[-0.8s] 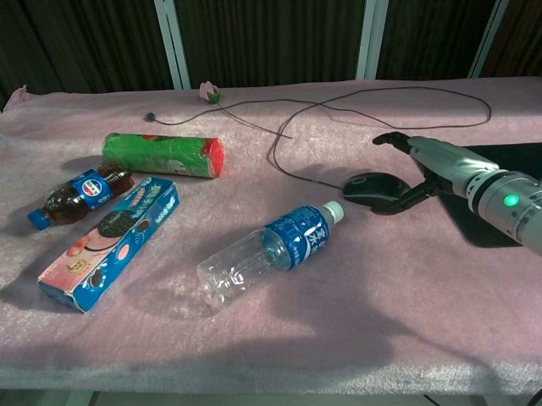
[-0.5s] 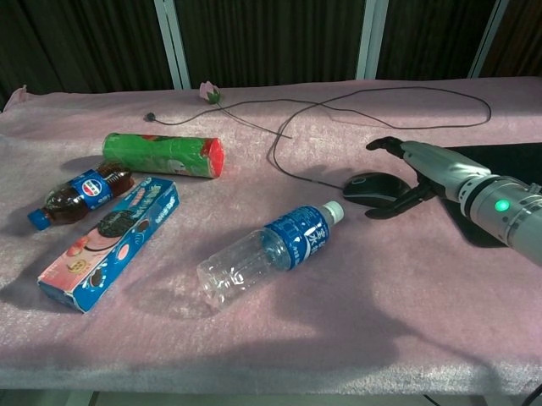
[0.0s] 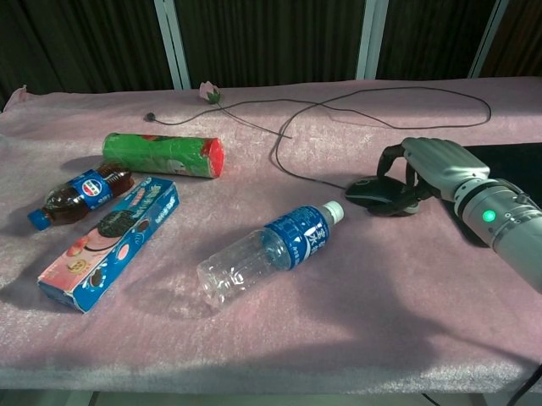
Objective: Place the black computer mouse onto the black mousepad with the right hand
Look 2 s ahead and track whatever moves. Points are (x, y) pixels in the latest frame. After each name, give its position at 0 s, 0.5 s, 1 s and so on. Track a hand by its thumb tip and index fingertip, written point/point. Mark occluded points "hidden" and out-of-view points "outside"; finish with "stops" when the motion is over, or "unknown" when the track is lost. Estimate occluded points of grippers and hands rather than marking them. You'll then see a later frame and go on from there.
black computer mouse: (382, 195) (435, 164) (530, 176) stops
right robot hand: (369, 210)/(379, 177) (420, 179)/(435, 149) (519, 189)/(539, 161) outside outside

